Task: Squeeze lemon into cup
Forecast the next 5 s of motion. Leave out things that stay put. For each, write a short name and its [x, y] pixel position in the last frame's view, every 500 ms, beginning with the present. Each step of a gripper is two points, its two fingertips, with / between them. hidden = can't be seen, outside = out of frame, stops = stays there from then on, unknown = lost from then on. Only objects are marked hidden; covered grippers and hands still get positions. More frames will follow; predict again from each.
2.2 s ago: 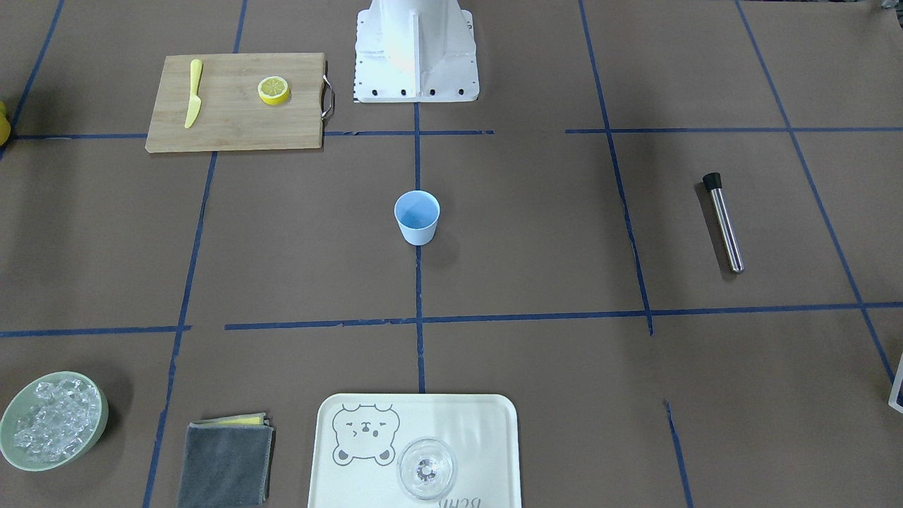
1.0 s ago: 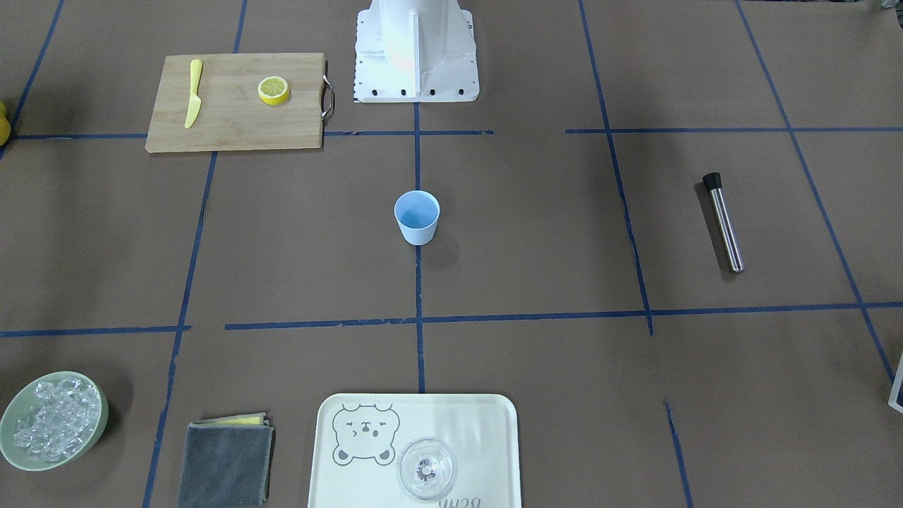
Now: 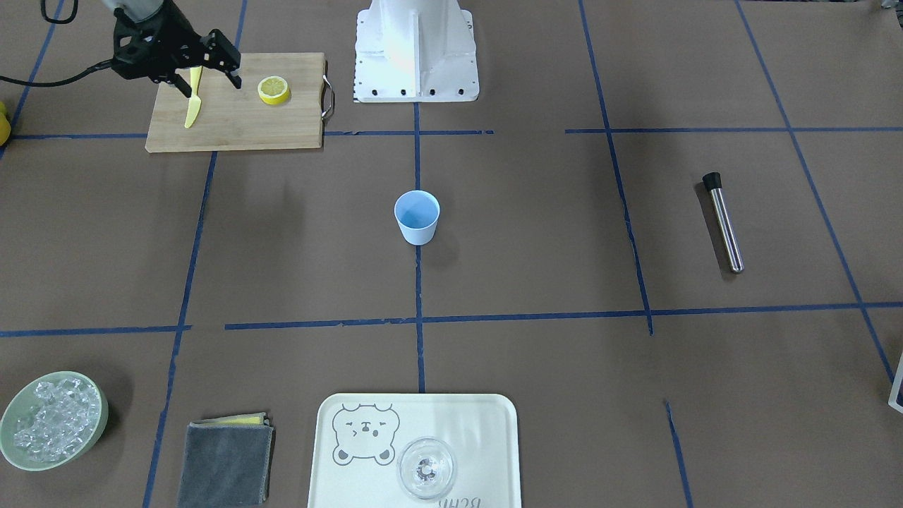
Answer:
robot's right gripper: [235, 88]/[189, 96] [285, 76]/[245, 80] [303, 81]/[262, 81] [296, 88]/[254, 86] [292, 90]/[252, 88] [291, 93]/[254, 91] [289, 95]/[255, 93] [287, 95]/[260, 94] [285, 90]/[263, 89] [277, 88]/[255, 87] [275, 86]/[252, 85]

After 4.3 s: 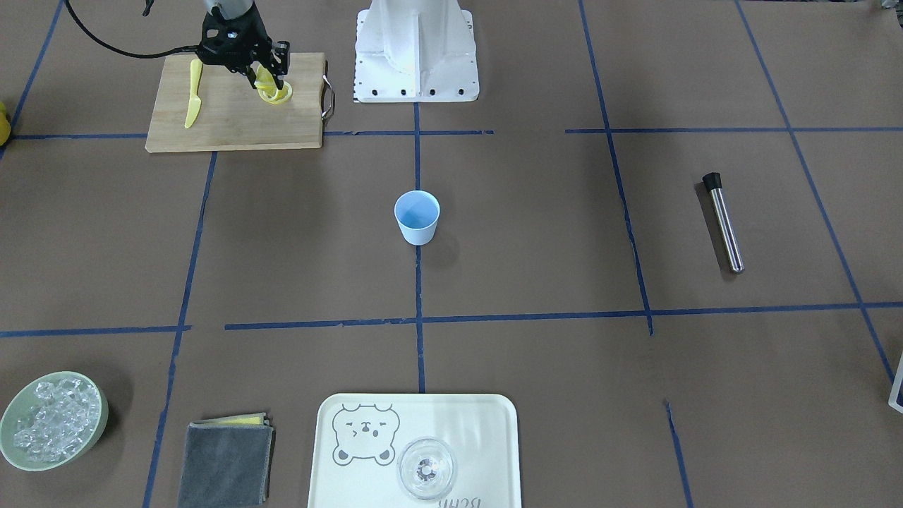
lemon slice: [267, 83] [279, 89] [291, 94] [303, 100] [340, 132] [377, 164] [408, 192] [409, 201] [411, 210] [417, 219] [419, 223]
robot's left gripper: outside outside outside outside outside outside outside outside outside outside [885, 202]/[837, 189]
robot's right gripper: [280, 88]/[258, 87] [275, 86]/[253, 85] [282, 89]/[259, 88] [319, 106]/[295, 103] [361, 139]/[336, 135] [406, 179]/[381, 173] [424, 202]/[399, 196] [423, 209]/[398, 202] [426, 213]/[392, 204] [431, 209]/[389, 198] [359, 199]/[310, 189]

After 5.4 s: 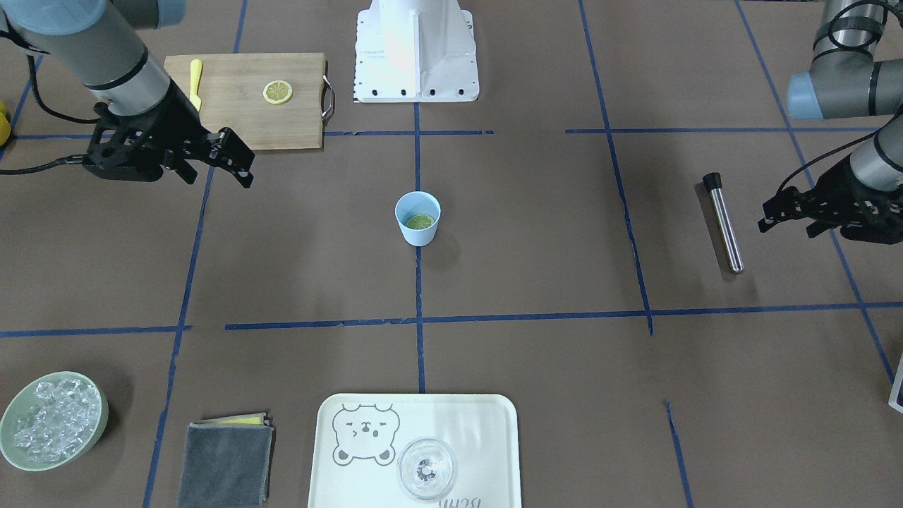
steel muddler with black tip: [722, 222] [722, 222] [724, 222] [726, 222] [687, 210] [630, 194] [572, 178] [510, 172] [445, 172] [419, 184] [409, 199]
robot's left gripper: [808, 233]/[763, 227] [764, 249]/[720, 245] [750, 251]/[712, 247] [740, 252]/[718, 250] [727, 247]/[713, 245] [689, 232]/[673, 227] [587, 208]/[570, 199] [484, 178]/[467, 166] [428, 175]/[411, 164] [411, 188]/[394, 179] [407, 207]/[390, 199]
robot's right gripper: [252, 184]/[201, 180] [215, 182]/[162, 181] [213, 182]/[160, 180] [213, 181]/[160, 179] [215, 180]/[161, 179] [203, 173]/[150, 172] [185, 161]/[132, 159] [176, 163]/[122, 160] [168, 162]/[114, 159] stops

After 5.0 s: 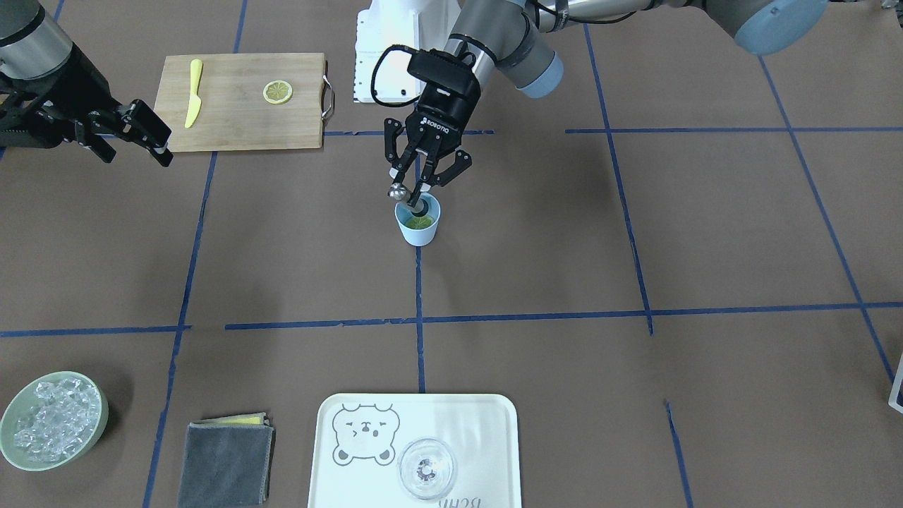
steel muddler with black tip: [409, 199] [408, 206] [409, 211] [423, 201] [437, 191] [503, 188] [608, 192] [670, 204] [690, 213] [695, 215] [700, 216]
robot's left gripper: [407, 206]/[390, 198] [404, 220]/[388, 212] [403, 218]/[387, 210] [389, 193]/[372, 183] [411, 205]/[395, 192] [508, 203]/[492, 193] [625, 218]/[609, 214] [687, 238]/[672, 238] [706, 240]/[691, 241] [715, 242]/[701, 243] [715, 245]/[701, 245]

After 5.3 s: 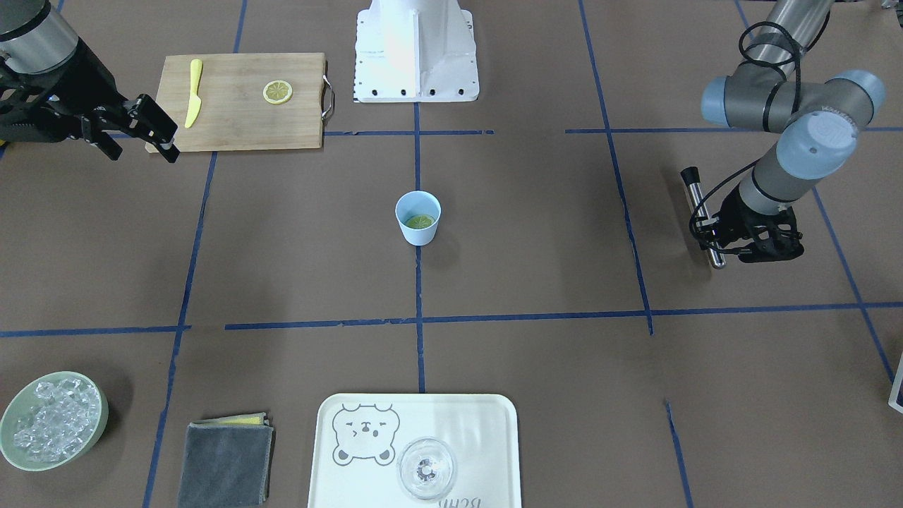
robot's left gripper: [715, 246]/[701, 246] [709, 245]/[695, 246] [702, 245]/[688, 245] [711, 244]/[678, 244] [723, 232]/[673, 229] [819, 229]/[762, 217] outside/[883, 177] outside outside outside outside
robot's right gripper: [175, 159]/[121, 156] [175, 158]/[122, 155] [176, 158]/[123, 155] [178, 158]/[125, 155] [172, 157]/[119, 155] [105, 160]/[48, 159] [5, 147]/outside outside outside outside outside

